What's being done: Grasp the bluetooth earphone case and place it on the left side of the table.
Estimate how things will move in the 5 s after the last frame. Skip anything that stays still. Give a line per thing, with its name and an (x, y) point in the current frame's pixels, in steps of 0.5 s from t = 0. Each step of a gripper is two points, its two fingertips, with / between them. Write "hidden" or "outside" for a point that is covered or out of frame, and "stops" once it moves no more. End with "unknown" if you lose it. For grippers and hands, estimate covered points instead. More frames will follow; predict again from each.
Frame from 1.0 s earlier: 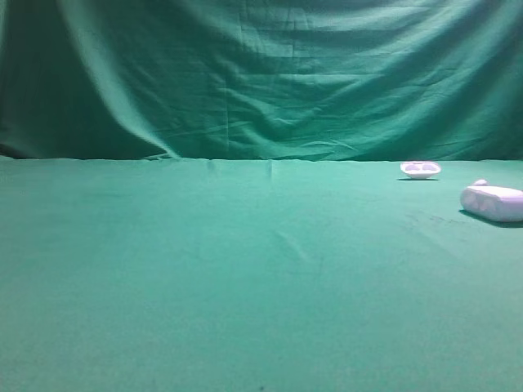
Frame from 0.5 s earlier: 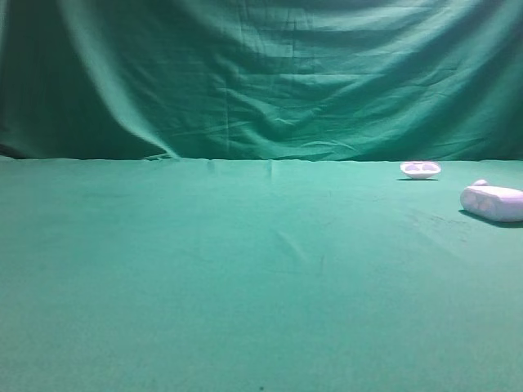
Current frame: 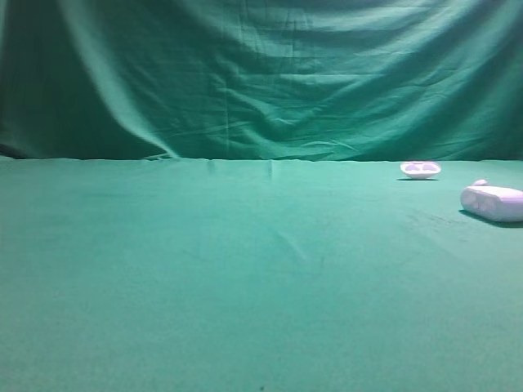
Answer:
white earphone case: (494, 203) (494, 203) (494, 203) (494, 203) (494, 203) (494, 203) (461, 157) (259, 90) (111, 117) (78, 154) (44, 191)
black robot gripper: outside outside outside outside (492, 157)/(521, 150) (490, 195)/(521, 186) (452, 166)/(492, 163) (247, 99)/(290, 103) (114, 110)/(159, 114) outside outside

